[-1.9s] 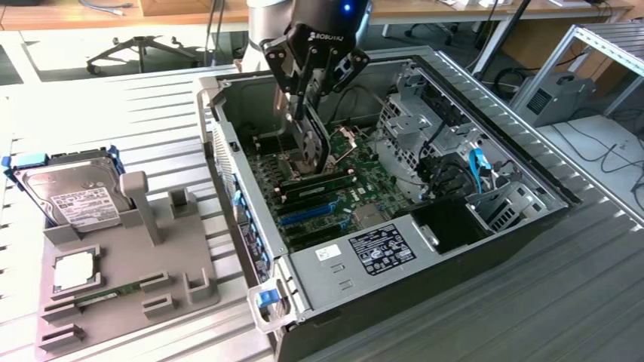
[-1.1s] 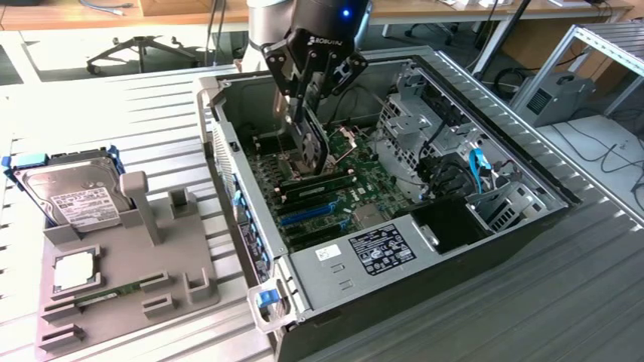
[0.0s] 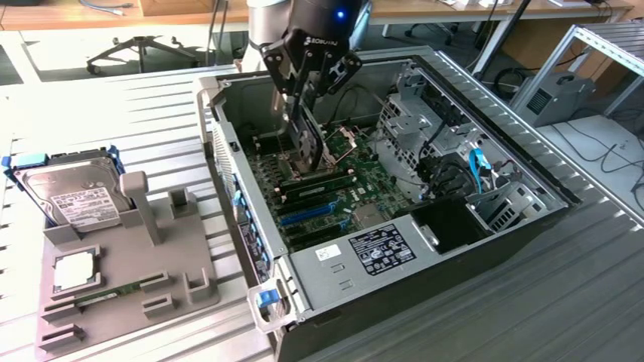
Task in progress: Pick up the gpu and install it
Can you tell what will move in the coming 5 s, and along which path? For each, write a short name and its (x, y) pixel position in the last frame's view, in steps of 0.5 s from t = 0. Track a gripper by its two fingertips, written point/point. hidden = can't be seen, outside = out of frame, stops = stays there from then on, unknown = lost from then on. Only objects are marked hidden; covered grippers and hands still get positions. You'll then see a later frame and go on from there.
graphics card with fan: (305, 129) (305, 128) (309, 129) (313, 130) (317, 130) (322, 130) (327, 130) (331, 131) (334, 131) stops
gripper: (304, 115)/(293, 115) (304, 114)/(293, 114) (308, 115)/(298, 115) (312, 116)/(301, 116) (314, 117)/(303, 117) (317, 116)/(307, 117) (324, 116)/(313, 117) (330, 115)/(319, 116) (335, 113)/(324, 115) stops

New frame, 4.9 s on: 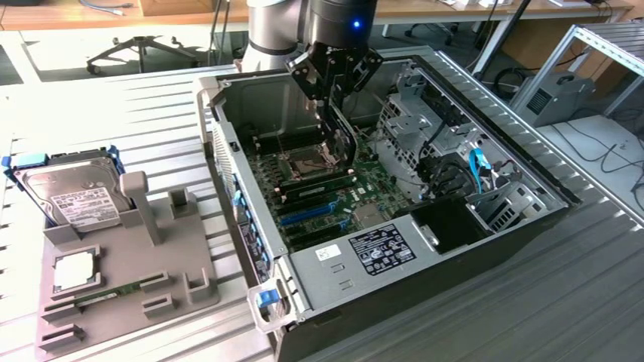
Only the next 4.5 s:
graphics card with fan: (338, 131) (336, 131) (334, 131) (336, 132) (341, 133) (345, 134) (349, 135) (353, 135) (358, 135) (362, 135)
gripper: (335, 113)/(324, 116) (331, 115)/(321, 117) (329, 115)/(319, 117) (330, 117)/(320, 119) (333, 120)/(323, 122) (339, 121)/(329, 122) (345, 120)/(335, 122) (350, 120)/(341, 122) (356, 120)/(346, 122) (359, 120)/(349, 122)

